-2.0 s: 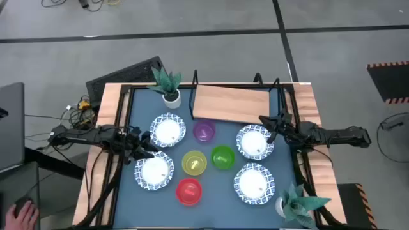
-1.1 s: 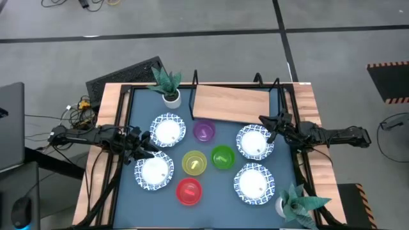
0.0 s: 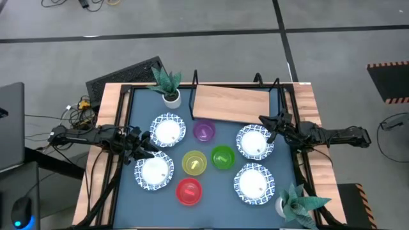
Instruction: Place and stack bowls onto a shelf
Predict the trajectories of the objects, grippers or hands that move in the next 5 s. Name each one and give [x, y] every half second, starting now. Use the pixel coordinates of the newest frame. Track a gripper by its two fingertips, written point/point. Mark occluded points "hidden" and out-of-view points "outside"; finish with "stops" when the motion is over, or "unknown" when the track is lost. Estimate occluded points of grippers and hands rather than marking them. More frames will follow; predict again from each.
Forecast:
robot's left gripper: [157, 152]/[153, 157] [157, 152]/[153, 157] [158, 149]/[155, 153] [160, 139]/[158, 143] [155, 120]/[154, 121] [150, 115]/[146, 116] [144, 108]/[140, 110] [155, 111]/[155, 113] [150, 110]/[151, 113] [151, 112]/[151, 115] [151, 113]/[152, 117]
robot's right gripper: [259, 117]/[260, 116] [259, 117]/[260, 116] [259, 117]/[260, 116] [259, 117]/[260, 116] [259, 116]/[260, 115] [260, 115]/[260, 115] [272, 104]/[272, 103] [259, 113]/[262, 108] [238, 129]/[241, 122] [233, 141]/[236, 135] [241, 152]/[245, 147]

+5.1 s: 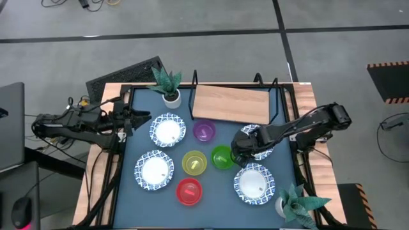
blue patterned plate: [255, 142] [255, 141] [255, 141] [256, 143] [244, 142] [223, 110] [215, 99] [210, 98] stops
robot's right gripper: [242, 153]/[246, 148] [245, 158]/[250, 150] [247, 157]/[252, 150] [250, 155]/[250, 155] [242, 154]/[242, 154] [228, 122]/[228, 121] [220, 109]/[220, 109] [216, 112]/[216, 111] [216, 113]/[215, 109] [224, 119]/[226, 111] [246, 158]/[246, 149]

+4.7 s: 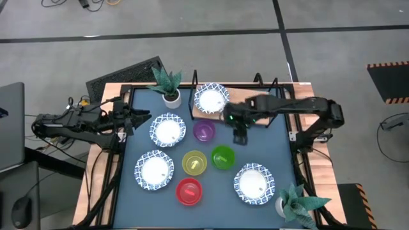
blue patterned plate: [254, 183] [255, 183] [255, 182] [255, 184] [254, 186] [230, 141] [215, 98] [213, 92] [213, 94] [212, 95] [212, 97]
robot's right gripper: [235, 135]/[236, 127] [250, 168]/[249, 159] [253, 173]/[253, 165] [252, 173]/[251, 167] [254, 171]/[253, 171] [240, 131]/[240, 131] [226, 83]/[226, 83] [225, 88]/[225, 88] [226, 90]/[226, 90] [222, 90]/[222, 89] [222, 87]/[226, 86]

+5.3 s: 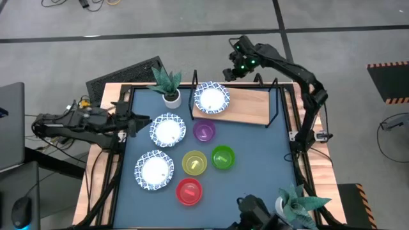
blue patterned plate: [167, 130] [167, 130] [167, 130] [169, 130] [170, 130] [170, 130] [172, 130] [172, 122] [198, 104] [219, 89] [216, 93]
robot's left gripper: [151, 118]/[153, 120] [142, 125]/[148, 126] [148, 131]/[157, 132] [152, 134]/[161, 134] [153, 136]/[162, 136] [154, 136]/[162, 136] [156, 136]/[164, 136] [157, 123]/[163, 122] [152, 116]/[157, 116] stops
robot's right gripper: [224, 80]/[229, 78] [219, 90]/[222, 87] [214, 102]/[217, 98] [197, 126]/[197, 119] [184, 144]/[181, 138] [182, 143]/[178, 137] [183, 137]/[183, 137] [181, 134]/[181, 134] [204, 110]/[204, 110] [221, 104]/[221, 104] [215, 106]/[215, 106]

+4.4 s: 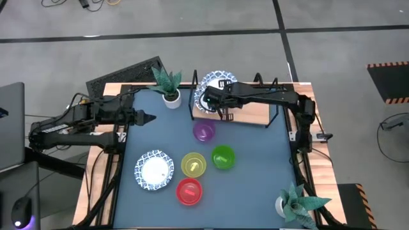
blue patterned plate: [219, 89] [216, 92] [213, 95] [210, 98] stops
blue patterned plate: [154, 170] [154, 170] [154, 170] [154, 170] [154, 170] [154, 170] [155, 171] [158, 172] [164, 161] [172, 136] [176, 126]
robot's left gripper: [150, 116]/[156, 116] [149, 116]/[155, 116] [149, 116]/[155, 116] [149, 116]/[155, 117] [143, 142]/[150, 146] [147, 153]/[152, 162] [144, 158]/[150, 165] [147, 163]/[148, 164] [158, 158]/[158, 158] [161, 130]/[161, 130] [163, 123]/[163, 123]
robot's right gripper: [222, 101]/[222, 101] [216, 105]/[216, 105] [216, 110]/[215, 107] [215, 110]/[213, 101] [214, 114]/[213, 104] [216, 119]/[215, 108] [217, 120]/[216, 110] [217, 122]/[216, 113] [209, 126]/[208, 116] [191, 125]/[193, 117] [190, 119]/[193, 110]

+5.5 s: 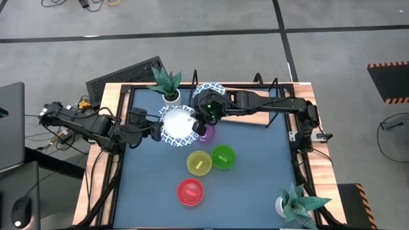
blue patterned plate: [178, 125] [186, 117] [207, 81] [210, 93] [211, 96] stops
green bowl: [223, 157] [223, 157] [223, 157] [223, 157] [223, 157] [223, 157] [223, 157] [223, 157] [224, 157] [228, 153] [233, 139]
robot's left gripper: [164, 123]/[164, 123] [164, 118]/[168, 122] [157, 111]/[163, 116] [157, 112]/[163, 117] stops
robot's right gripper: [191, 116]/[192, 115] [197, 100]/[197, 100] [220, 73]/[220, 73] [222, 88]/[222, 88] [221, 91]/[222, 91] [220, 84]/[225, 82] [233, 94]/[238, 89] [230, 141]/[234, 135] [228, 150]/[231, 143] [230, 149]/[230, 149] [241, 121]/[241, 121]

